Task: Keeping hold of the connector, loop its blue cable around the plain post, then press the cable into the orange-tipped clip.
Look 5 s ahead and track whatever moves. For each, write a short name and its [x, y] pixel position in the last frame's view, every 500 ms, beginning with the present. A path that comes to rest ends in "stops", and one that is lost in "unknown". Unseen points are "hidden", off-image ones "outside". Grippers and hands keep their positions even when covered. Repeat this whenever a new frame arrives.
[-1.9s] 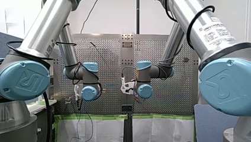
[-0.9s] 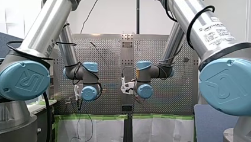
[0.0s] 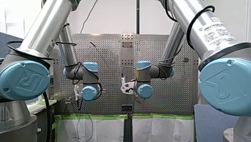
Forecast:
blue cable with connector: [89, 111] [89, 111] [89, 111] [89, 111] [89, 111] [89, 112] [89, 112] [89, 113] [89, 111] [91, 104] [93, 95]
robot's left gripper: [99, 87] [99, 87] [99, 87] [99, 87] [99, 87] [99, 87] [98, 90] [99, 93] [101, 89] [101, 77] [100, 60]
robot's right gripper: [135, 84] [135, 84] [135, 84] [135, 84] [135, 84] [135, 93] [135, 94] [135, 94] [132, 92] [127, 74] [129, 53]

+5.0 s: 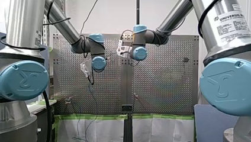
blue cable with connector: [93, 95] [91, 84] [86, 78] [83, 76] [80, 75] [83, 79] [84, 81] [86, 84] [87, 87] [85, 88] [86, 90]
robot's left gripper: [100, 60] [96, 44] [89, 25] [84, 15] [79, 26] [83, 40] [82, 45] [86, 49] [85, 51] [88, 54] [89, 58]
robot's right gripper: [129, 53] [131, 32] [133, 31] [133, 33] [134, 32] [133, 37] [133, 39] [132, 46] [129, 58] [128, 68] [124, 82]

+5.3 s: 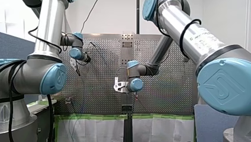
blue cable with connector: [86, 90] [88, 89] [91, 88] [91, 86] [94, 83] [97, 81] stops
robot's left gripper: [89, 59] [89, 60] [90, 60] [89, 61] [89, 60] [89, 61] [89, 61] [90, 62] [89, 62] [89, 63] [85, 66]
robot's right gripper: [124, 89] [128, 96] [130, 94] [131, 100] [135, 113] [143, 128] [147, 132] [148, 126] [150, 117] stops

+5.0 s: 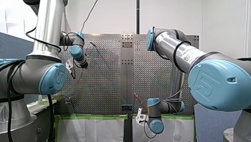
robot's left gripper: [85, 66] [86, 66] [85, 67] [85, 62] [82, 52] [79, 35] [86, 34] [90, 38] [91, 33] [90, 24] [90, 31]

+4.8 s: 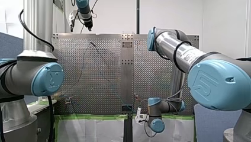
robot's left gripper: [90, 27] [90, 34] [89, 34] [86, 34] [87, 34] [96, 34] [103, 39] [105, 42] [102, 45] [102, 52] [100, 57]

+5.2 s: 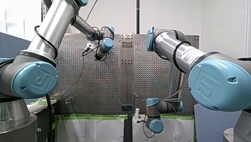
robot's left gripper: [98, 58] [98, 62] [100, 70] [100, 75] [101, 78] [102, 80] [104, 81] [109, 89] [113, 99] [117, 105] [122, 109]

